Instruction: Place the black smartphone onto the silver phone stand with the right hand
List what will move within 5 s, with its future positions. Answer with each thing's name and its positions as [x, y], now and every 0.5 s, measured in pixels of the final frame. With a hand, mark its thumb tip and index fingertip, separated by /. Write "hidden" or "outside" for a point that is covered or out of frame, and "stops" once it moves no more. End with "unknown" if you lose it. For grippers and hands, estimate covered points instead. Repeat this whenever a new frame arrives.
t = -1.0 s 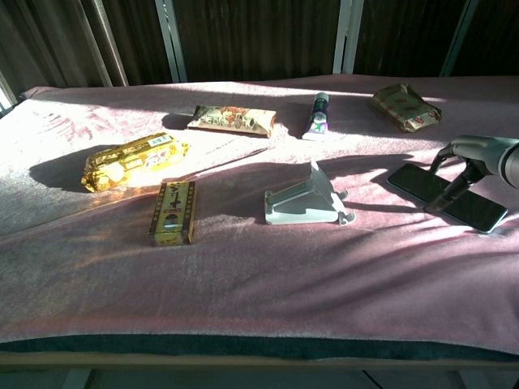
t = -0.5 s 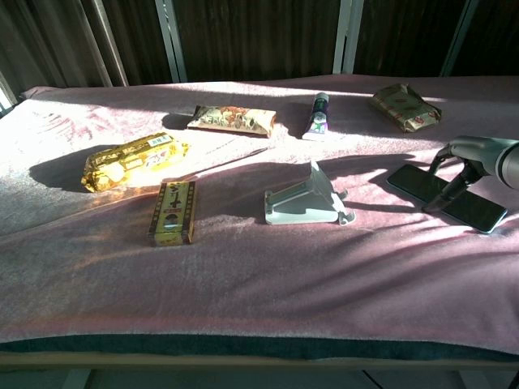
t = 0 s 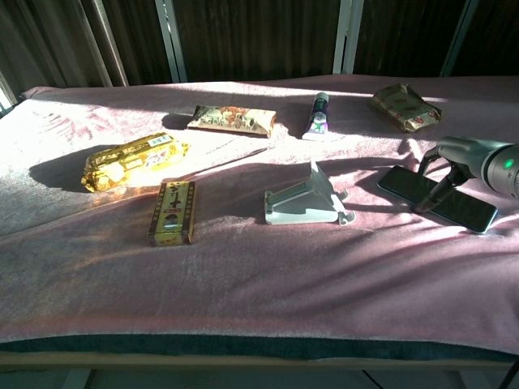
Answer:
black smartphone: [437, 199] [429, 199] [422, 201] [413, 198] [401, 184] [372, 150] [335, 141] [305, 161] [301, 159] [308, 160] [309, 166]
five-fingered robot hand: [414, 210]/[419, 174] [405, 210]/[412, 174] [397, 211]/[406, 176] [389, 208]/[398, 171] [378, 195]/[388, 158] [353, 164]/[358, 120] [323, 161]/[317, 108] [298, 185]/[285, 130] [293, 180]/[283, 129] [298, 177]/[295, 132] [299, 182]/[295, 138]

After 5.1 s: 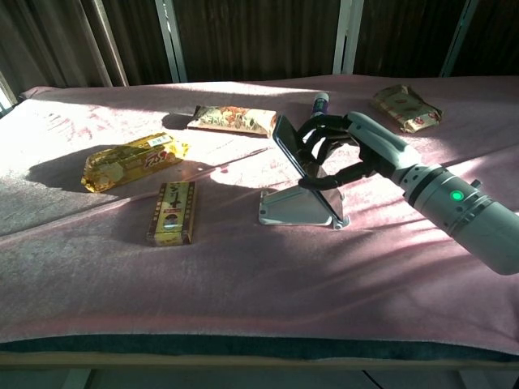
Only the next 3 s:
five-fingered robot hand: [299, 183]/[295, 139] [302, 193]/[295, 145] [307, 192]/[301, 139] [318, 184]/[315, 107] [339, 180]/[333, 95] [410, 192]/[401, 93] [480, 216]/[468, 107]

